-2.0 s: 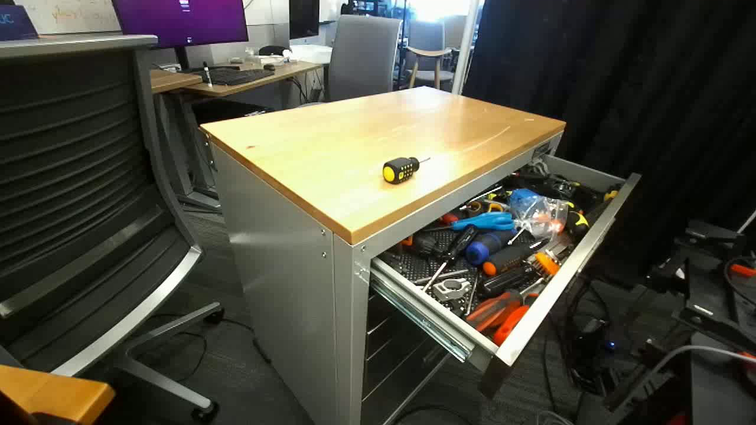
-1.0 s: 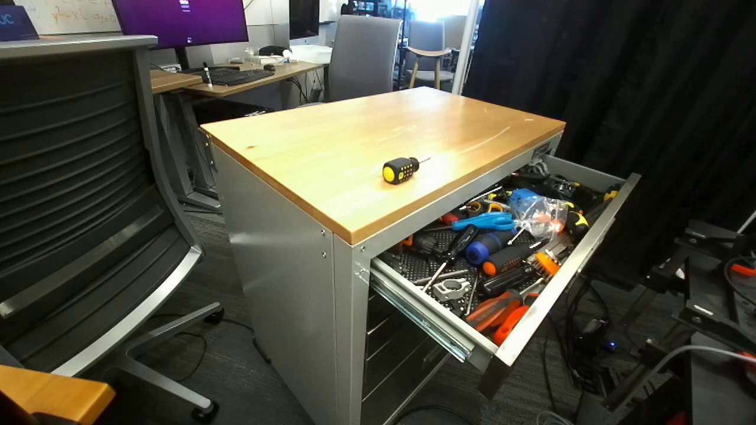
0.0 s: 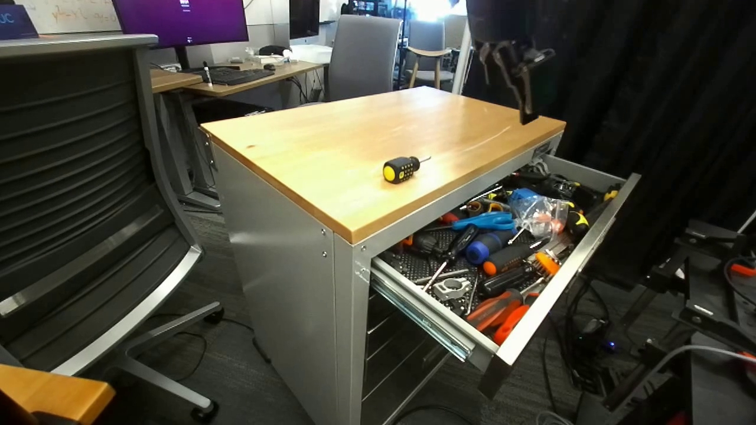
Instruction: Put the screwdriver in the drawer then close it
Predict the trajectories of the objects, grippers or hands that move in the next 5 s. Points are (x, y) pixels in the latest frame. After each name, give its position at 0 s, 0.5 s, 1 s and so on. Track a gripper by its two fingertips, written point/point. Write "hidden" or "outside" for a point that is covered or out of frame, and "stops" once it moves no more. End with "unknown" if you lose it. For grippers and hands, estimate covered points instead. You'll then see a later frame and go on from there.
stubby black and yellow screwdriver: (403, 169) (403, 169) (403, 169) (403, 169) (407, 169) (446, 173) (523, 193) (545, 238) stops
gripper: (494, 82)/(526, 118) (457, 113)/(482, 155) (419, 138)/(442, 174) (396, 154)/(417, 180) (399, 171)/(408, 181) (442, 171)/(452, 180) (523, 185)/(539, 199) (586, 178)/(632, 205) (673, 200)/(712, 224) (722, 157)/(725, 161) outside

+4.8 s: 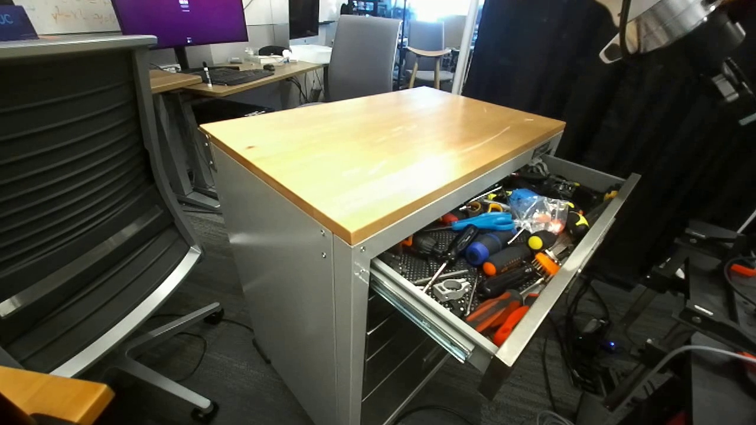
stubby black and yellow screwdriver: (545, 238) (545, 238) (545, 238) (545, 238) (545, 238) (545, 238) (545, 238) (544, 238) (537, 235) (530, 232) (516, 225)
metal tool drawer with black front: (513, 253) (513, 253) (513, 253) (513, 253) (513, 253) (513, 253) (513, 253) (512, 252) (506, 251) (500, 249) (489, 245)
gripper: (755, 130)/outside (735, 174)/(735, 174) (664, 201)/(664, 201) (662, 225)/(662, 225) (635, 221)/(635, 222) (633, 223)/(633, 223) (640, 234)/(640, 234) (622, 251)/(622, 251) (619, 254)/(627, 261) (602, 256)/(615, 275) (570, 268)/(571, 276)

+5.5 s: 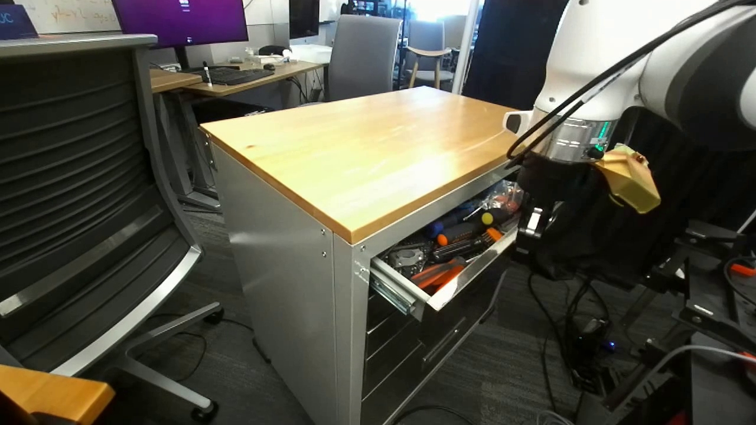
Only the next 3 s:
metal tool drawer with black front: (475, 241) (461, 236) (455, 233) stops
gripper: (518, 261)/(518, 263) (479, 246)/(478, 248) (457, 237)/(456, 239) (515, 264)/(506, 286) (568, 277)/(570, 325) (621, 243)/(641, 293) (580, 97)/(577, 104)

